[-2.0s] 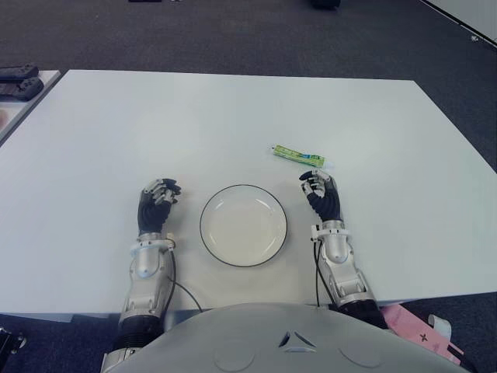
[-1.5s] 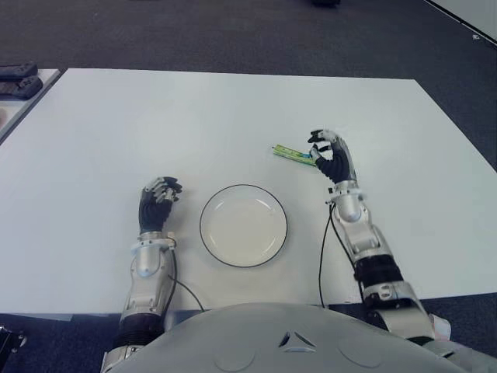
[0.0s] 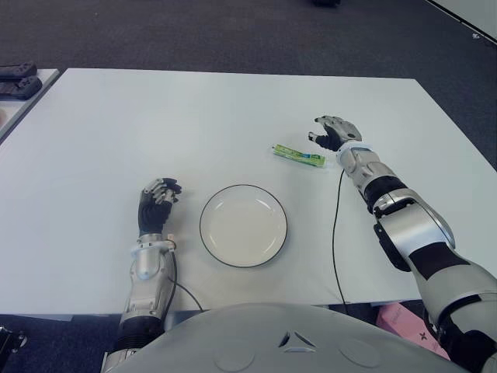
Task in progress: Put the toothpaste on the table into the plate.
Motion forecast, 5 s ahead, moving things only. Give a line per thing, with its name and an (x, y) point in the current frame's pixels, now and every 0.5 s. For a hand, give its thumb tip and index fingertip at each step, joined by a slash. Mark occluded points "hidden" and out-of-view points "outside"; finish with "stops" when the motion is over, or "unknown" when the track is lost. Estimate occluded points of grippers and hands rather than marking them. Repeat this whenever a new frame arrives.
green toothpaste tube: (301, 158) (301, 158) (302, 158) (303, 159) (302, 160) (304, 160) (308, 160) (313, 159) stops
right robot hand: (310, 134)/(315, 120) (304, 148)/(308, 133) (300, 163)/(302, 146) (299, 166)/(302, 150) (298, 168)/(303, 151) (298, 167)/(304, 152) (306, 165)/(309, 152) (316, 163)/(313, 153) (316, 163)/(313, 154) (316, 163)/(312, 153) (312, 162)/(308, 151)

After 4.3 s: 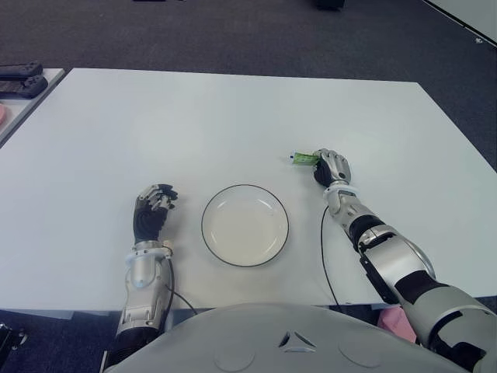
green toothpaste tube: (315, 160) (313, 158) (304, 144) (294, 141) (263, 168) (243, 209) (237, 221) stops
right robot hand: (317, 163)/(314, 154) (314, 162)/(310, 152) (304, 148)/(300, 137) (294, 148)/(284, 136) (266, 176)/(252, 163) (249, 213)/(233, 205) (243, 226)/(227, 223) (242, 227)/(226, 224) (242, 224)/(226, 218) (243, 215)/(225, 199) (244, 207)/(224, 179)

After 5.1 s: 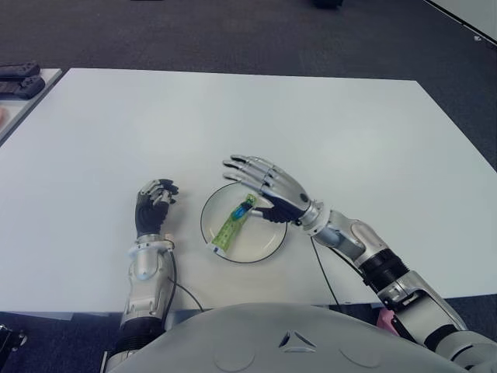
right robot hand: (244, 205)/(224, 175) (255, 189)/(240, 160) (266, 173)/(246, 149) (270, 166)/(276, 128) (293, 158)/(304, 138) (314, 159)/(312, 151) (316, 165)/(305, 158) (312, 172)/(301, 167) (309, 178)/(298, 175) (307, 184)/(296, 182) (306, 184)/(295, 182)

